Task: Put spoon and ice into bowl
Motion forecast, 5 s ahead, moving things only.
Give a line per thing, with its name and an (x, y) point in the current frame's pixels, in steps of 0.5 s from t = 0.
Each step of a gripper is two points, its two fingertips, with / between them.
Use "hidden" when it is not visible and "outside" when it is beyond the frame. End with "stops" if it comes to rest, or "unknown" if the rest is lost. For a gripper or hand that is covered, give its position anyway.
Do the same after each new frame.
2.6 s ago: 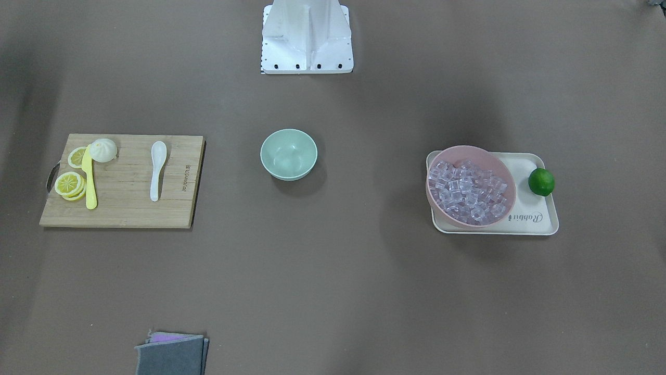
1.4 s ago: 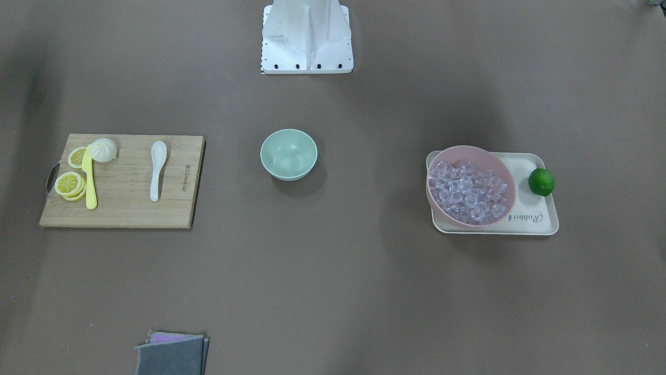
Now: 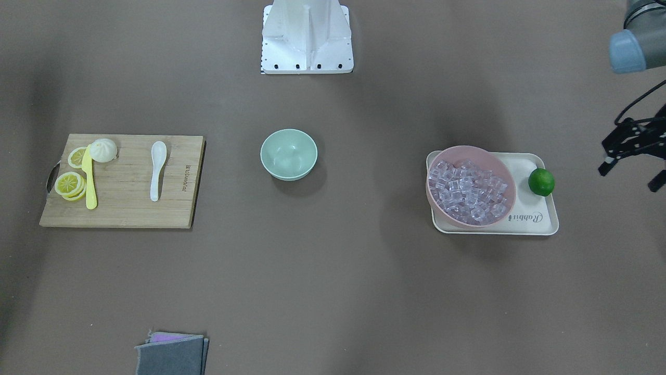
clear ice cube: (463, 184) (463, 184) (463, 184) (463, 184) (463, 184) (463, 184) (461, 184) (407, 169) (354, 154) (315, 145) (300, 144)
robot's left gripper: (652, 189)/(605, 174) (539, 181)/(502, 173) (498, 182)/(462, 178) (483, 184)/(449, 182) (476, 189)/(453, 187) (471, 189)/(454, 188) (466, 186)/(454, 184) (432, 176)/(420, 174) (359, 155)/(348, 153) (311, 143)/(300, 141) (303, 146)/(293, 144)
robot's right gripper: outside outside (37, 156)/outside (45, 157)/outside stops

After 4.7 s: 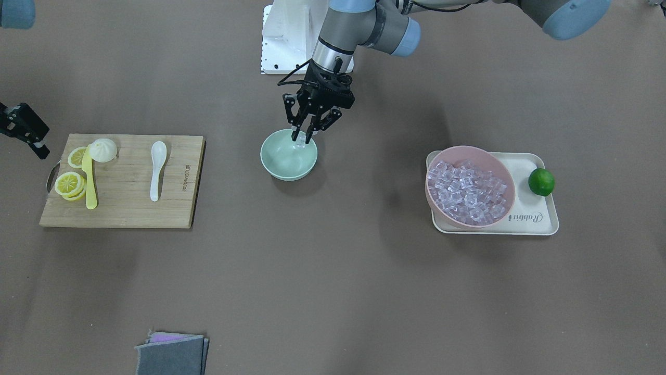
clear ice cube: (301, 142) (300, 145) (296, 149) (291, 153) (285, 158) stops
robot's left gripper: (305, 143)/(294, 141) (304, 147)/(293, 145) (309, 147)/(287, 143) (320, 145)/(284, 134) (371, 161)/(332, 150) (506, 188)/(462, 179) outside/(616, 176) outside stops
robot's right gripper: (45, 157)/outside (45, 157)/outside (46, 157)/outside (49, 157)/(1, 160) (67, 160)/(19, 163) (100, 163)/(54, 165) (141, 165)/(98, 166) (169, 172)/(129, 174) (171, 183)/(139, 185) (162, 185)/(144, 186) (159, 185)/(153, 185)

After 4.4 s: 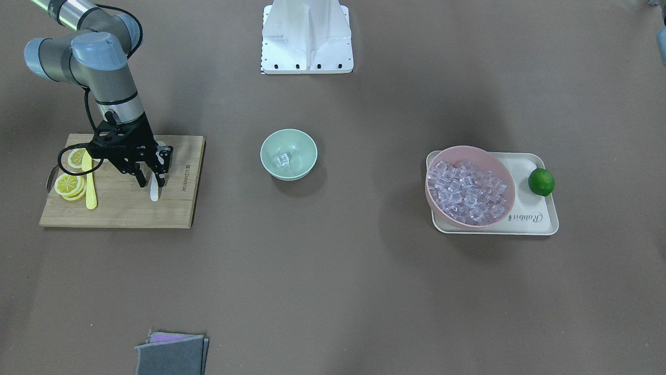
white spoon: (157, 169) (160, 169) (173, 167) (211, 162) (248, 157) (280, 155) (283, 163) stops
robot's left gripper: outside outside outside outside outside outside outside outside/(664, 146) outside outside outside
robot's right gripper: (163, 186)/(144, 186) (158, 185)/(151, 185) (173, 181)/(166, 181) (212, 170)/(206, 168) (253, 161)/(249, 158) (271, 164)/(267, 161) (273, 172)/(253, 159) (263, 184)/(230, 165) (216, 185)/(174, 171) (101, 192)/(47, 193) outside

